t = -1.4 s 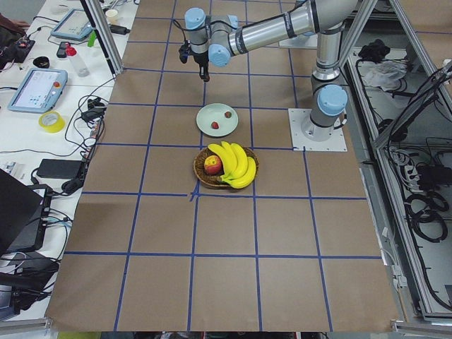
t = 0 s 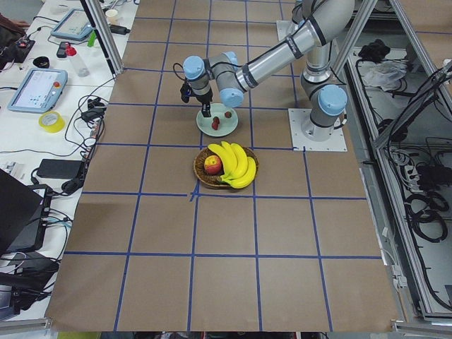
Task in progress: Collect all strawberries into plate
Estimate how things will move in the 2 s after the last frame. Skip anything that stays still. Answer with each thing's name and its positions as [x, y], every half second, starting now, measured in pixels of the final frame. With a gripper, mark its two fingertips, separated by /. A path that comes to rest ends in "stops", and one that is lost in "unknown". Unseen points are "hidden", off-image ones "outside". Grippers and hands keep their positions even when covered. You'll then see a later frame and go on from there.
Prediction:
robot's left gripper: [210, 116]/[210, 103] [201, 106]/[202, 90] [204, 87]/[205, 71] [209, 74]/[210, 59] [211, 59]/[213, 46]

